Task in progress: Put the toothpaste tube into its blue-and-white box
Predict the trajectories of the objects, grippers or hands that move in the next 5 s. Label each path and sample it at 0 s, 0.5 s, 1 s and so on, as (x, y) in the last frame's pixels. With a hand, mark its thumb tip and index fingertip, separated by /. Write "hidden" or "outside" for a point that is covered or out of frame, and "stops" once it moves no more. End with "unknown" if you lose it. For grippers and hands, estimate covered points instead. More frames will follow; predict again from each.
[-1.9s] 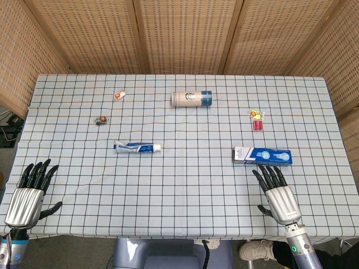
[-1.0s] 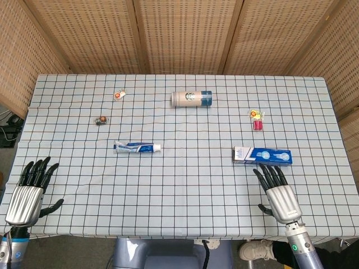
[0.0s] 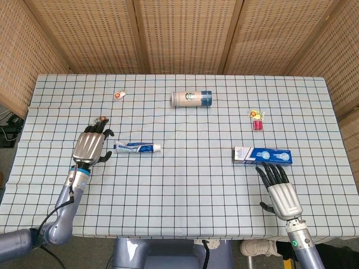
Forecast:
toothpaste tube: (137, 147) (137, 147) (137, 147) (137, 148) (140, 146) (139, 141) (129, 135) (121, 131) stops
left robot hand: (111, 152)/(113, 135) (116, 153)/(118, 138) (125, 153)/(128, 139) (132, 154)/(136, 140) (137, 152)/(139, 141) (136, 145)/(137, 136) (126, 139)/(128, 130) (118, 136)/(120, 127) stops
right robot hand: (260, 203)/(256, 167) (262, 202)/(258, 166) (263, 200)/(260, 165) (264, 198)/(262, 164) (263, 198)/(261, 164) (259, 195)/(257, 160) (251, 178)/(247, 146) (256, 167)/(253, 138) (260, 167)/(257, 141) (262, 166)/(262, 146) (257, 163)/(261, 147)

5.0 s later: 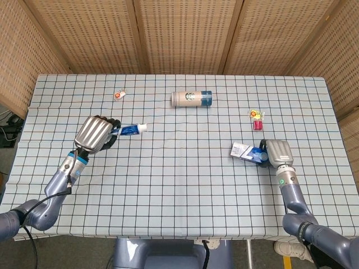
toothpaste tube: (118, 132) (127, 132) (135, 127) (146, 125) (153, 125) (158, 127) (164, 130) (172, 127) (184, 120) (204, 119) (220, 124)
blue-and-white toothpaste box: (259, 155) (245, 155) (227, 150) (224, 143) (221, 143) (220, 143) (218, 144) (213, 143) (211, 138) (216, 133) (222, 130)
left robot hand: (116, 136)/(118, 127) (125, 136)/(127, 127) (133, 132)/(135, 123) (143, 129)/(148, 120) (150, 129)/(155, 120) (155, 131)/(161, 122) (161, 134)/(166, 125) (170, 132)/(177, 123) (187, 123)/(195, 111) (208, 117)/(216, 105) (203, 113)/(213, 99)
right robot hand: (257, 163)/(261, 147) (243, 163)/(247, 145) (225, 159)/(229, 139) (222, 152)/(226, 132) (221, 152)/(224, 132) (219, 152)/(222, 132) (217, 153)/(220, 133) (212, 152)/(215, 132) (208, 148)/(213, 125) (211, 142)/(221, 117) (219, 140)/(231, 115)

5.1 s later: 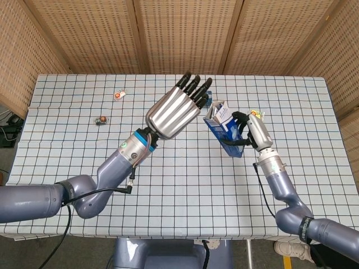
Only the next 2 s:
toothpaste tube: (223, 126) (234, 140) (248, 163) (251, 169) (252, 170)
blue-and-white toothpaste box: (224, 129) (239, 143) (252, 164) (255, 169) (256, 170)
left robot hand: (197, 112)/(208, 96) (141, 125)/(152, 107) (120, 146)/(128, 130) (101, 158)/(109, 135) (79, 178)/(83, 151)
right robot hand: (221, 140)/(233, 116) (236, 152)/(242, 131) (250, 173)/(252, 153) (258, 178)/(254, 146) (266, 191)/(261, 154)

